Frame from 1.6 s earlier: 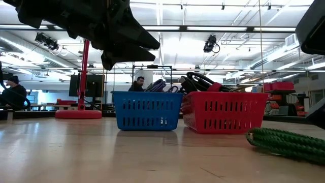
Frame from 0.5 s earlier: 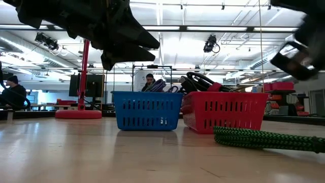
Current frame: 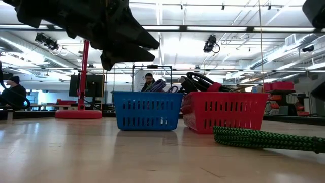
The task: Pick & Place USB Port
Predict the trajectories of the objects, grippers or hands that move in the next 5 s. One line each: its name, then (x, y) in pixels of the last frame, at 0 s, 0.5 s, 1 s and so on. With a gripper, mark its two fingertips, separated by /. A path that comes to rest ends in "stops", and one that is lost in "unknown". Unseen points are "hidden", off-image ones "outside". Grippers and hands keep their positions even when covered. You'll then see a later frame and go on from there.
green braided USB cable: (277, 140) (277, 140) (277, 140) (277, 140) (276, 142) (271, 143) (269, 133) (268, 82) hidden hidden hidden
robot's left gripper: (154, 58)/(157, 47) (153, 59)/(157, 48) (152, 62)/(155, 51) (150, 64)/(153, 54) (149, 65)/(153, 55) (149, 66)/(152, 56) (149, 66)/(152, 56) (149, 65)/(152, 55) (156, 53)/(159, 40) outside outside
robot's right gripper: outside outside outside outside outside outside outside (318, 85)/(318, 85) (271, 39)/(271, 39) (205, 5)/(205, 5) (188, 0)/(188, 0)

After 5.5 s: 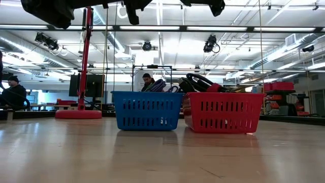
green braided USB cable: hidden (178, 4) (167, 24) (153, 53) (147, 68) (145, 73) (143, 77) (147, 83) (153, 94) (154, 98) (154, 98)
robot's left gripper: outside outside (170, 13)/(170, 12) (157, 57)/(157, 55) (153, 66)/(154, 64) (153, 67)/(153, 66) (151, 76)/(152, 74) (153, 78)/(157, 73) (153, 71)/(159, 64) (171, 12)/(174, 2) (138, 3)/outside
robot's right gripper: outside (186, 1)/(186, 1) (209, 13)/(207, 15) (222, 17)/(221, 19) (222, 18)/(221, 20) (222, 17)/(221, 19) (218, 22)/(218, 24) (215, 22)/(215, 24) (215, 22)/(215, 24) (212, 14)/(211, 16) outside

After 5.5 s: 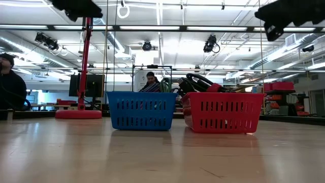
robot's left gripper: (104, 14)/(103, 10) (86, 38)/(84, 33) (72, 67)/(69, 61) (69, 66)/(64, 60) (83, 46)/(80, 38) (89, 46)/(88, 38) (90, 48)/(90, 41) (90, 48)/(90, 41) (90, 48)/(90, 41) (86, 46)/(82, 42) (81, 42)/(77, 34)
robot's right gripper: (257, 11)/(254, 15) (264, 25)/(261, 28) (258, 59)/(256, 61) (258, 57)/(256, 60) (261, 34)/(260, 37) (253, 39)/(252, 42) (252, 41)/(251, 44) (257, 44)/(255, 46) stops

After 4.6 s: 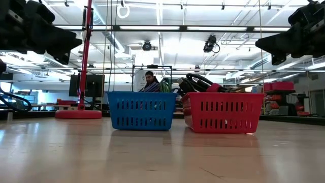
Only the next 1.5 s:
robot's left gripper: (83, 45)/(78, 40) (81, 41)/(77, 33) stops

